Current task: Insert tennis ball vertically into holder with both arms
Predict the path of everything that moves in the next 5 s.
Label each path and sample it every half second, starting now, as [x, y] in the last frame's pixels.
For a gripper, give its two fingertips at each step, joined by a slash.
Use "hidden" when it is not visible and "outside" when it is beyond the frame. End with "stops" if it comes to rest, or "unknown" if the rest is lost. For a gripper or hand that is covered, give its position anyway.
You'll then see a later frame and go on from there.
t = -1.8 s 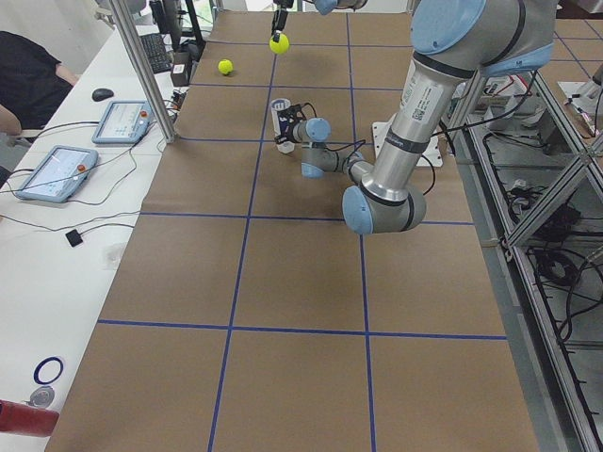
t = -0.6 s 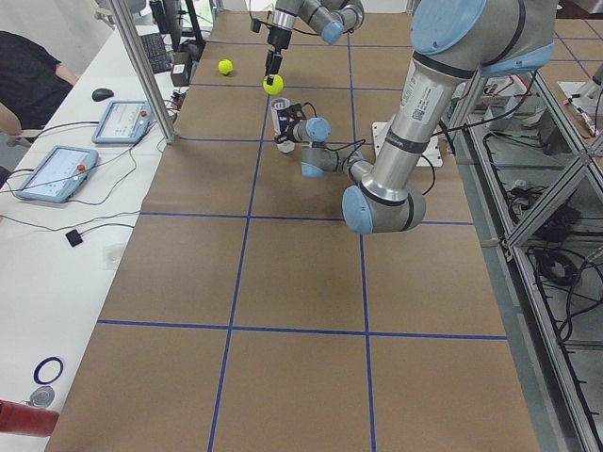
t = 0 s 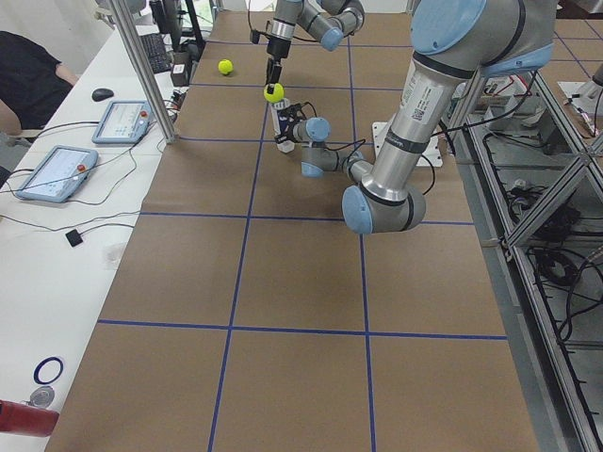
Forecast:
yellow tennis ball: [273, 92] [275, 93] [276, 94] [278, 98] [279, 102] [279, 103] [279, 103] stops

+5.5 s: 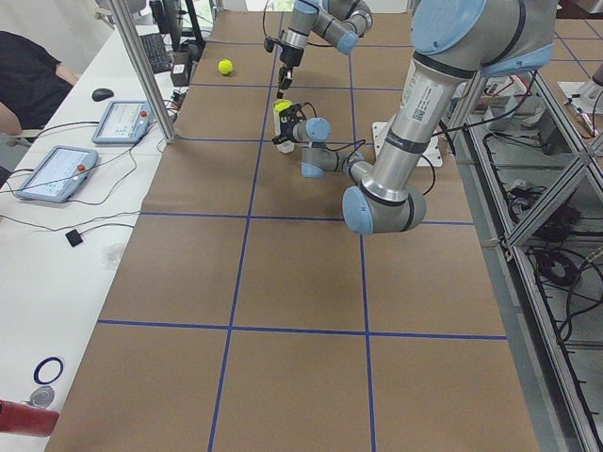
yellow tennis ball: [283, 108] [284, 141] stops
robot's right gripper: [279, 100]/[279, 100] [281, 102]/[281, 102] [281, 101]/[281, 101] [281, 101]/[281, 101] [278, 95]/[278, 95] [261, 75]/[261, 70] [242, 53]/[244, 45] [238, 46]/[238, 36] [234, 54]/[233, 43] [232, 63]/[231, 51] [231, 68]/[230, 55]

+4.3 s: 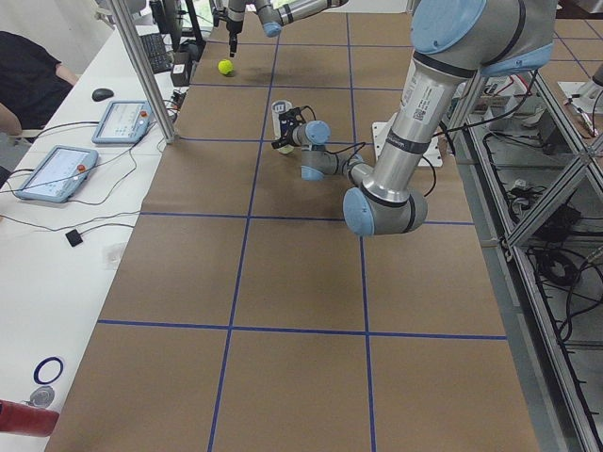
yellow tennis ball: [225, 67] [225, 67] [225, 67] [225, 67] [225, 67] [223, 66] [221, 63] [232, 65] [242, 66] [253, 68] [261, 72]
robot's right gripper: [233, 58]/[232, 47] [231, 66]/[230, 54] [231, 70]/[229, 58] [229, 73]/[227, 60] [229, 74]/[228, 61] [229, 74]/[228, 62] [220, 68]/[219, 59] [212, 57]/[212, 49] [231, 59]/[232, 53] [257, 74]/[258, 69] [269, 80]/[270, 76]

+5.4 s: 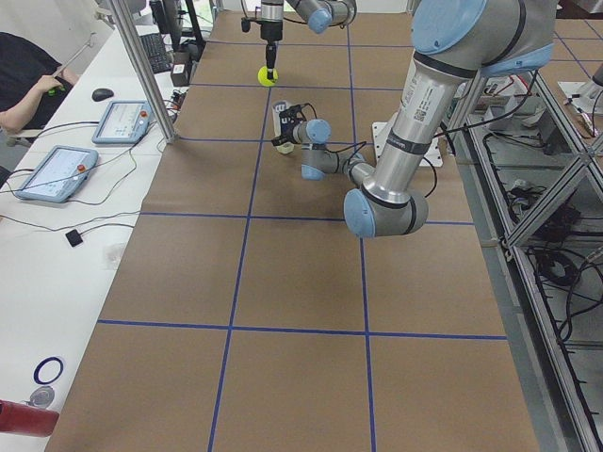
yellow tennis ball: [268, 76] [271, 83] [275, 89] [280, 95] [281, 102] [281, 108] [282, 116] [283, 124] [283, 131] hidden hidden
robot's left gripper: [275, 140]/[293, 132] [276, 140]/[294, 132] [276, 140]/[294, 132] [276, 141]/[294, 133] [276, 142]/[294, 134] [276, 143]/[294, 135] [276, 143]/[294, 135] [276, 144]/[294, 136] [279, 148]/[297, 140] [280, 147]/[299, 138] [243, 156]/[261, 146]
robot's right gripper: [271, 81]/[271, 76] [273, 85]/[274, 80] [279, 94]/[278, 88] [283, 100]/[283, 95] [284, 102]/[283, 96] [285, 101]/[283, 94] [285, 99]/[283, 91] [283, 94]/[281, 87] [280, 89]/[279, 82] [271, 73]/[272, 67] [256, 41]/[258, 37]

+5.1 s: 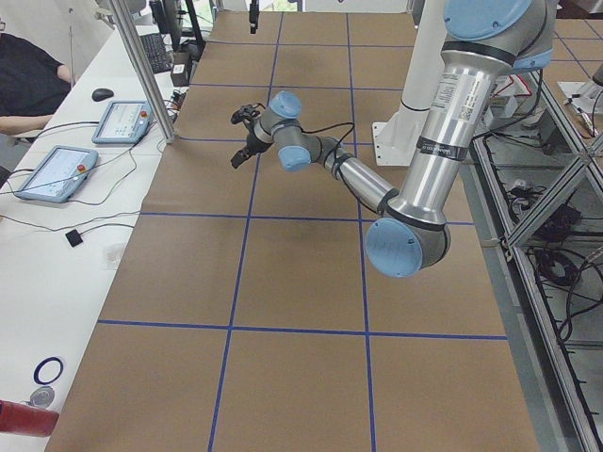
robot's left gripper: [235, 165]/[253, 154] [220, 200]/[232, 180] [202, 236]/[219, 214] [210, 282]/[223, 256] [228, 306]/[237, 278] [226, 314]/[234, 283] [231, 311]/[238, 279] stops
robot's right gripper: [254, 36]/[256, 32] [254, 23]/[253, 16] [258, 17]/[256, 10] [269, 19]/[268, 11] [276, 17]/[274, 7] [283, 17]/[283, 7] [287, 14]/[287, 6] [294, 11]/[296, 3] [295, 2]/outside stops

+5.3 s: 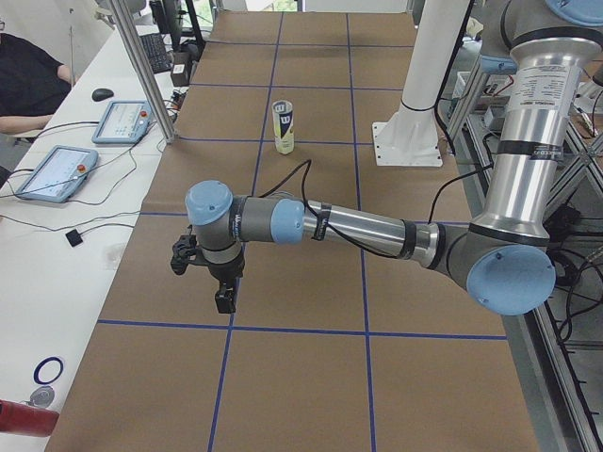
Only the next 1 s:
robot's left gripper: [232, 310]/[239, 278] [238, 317]/[244, 284] [242, 319]/[247, 285]

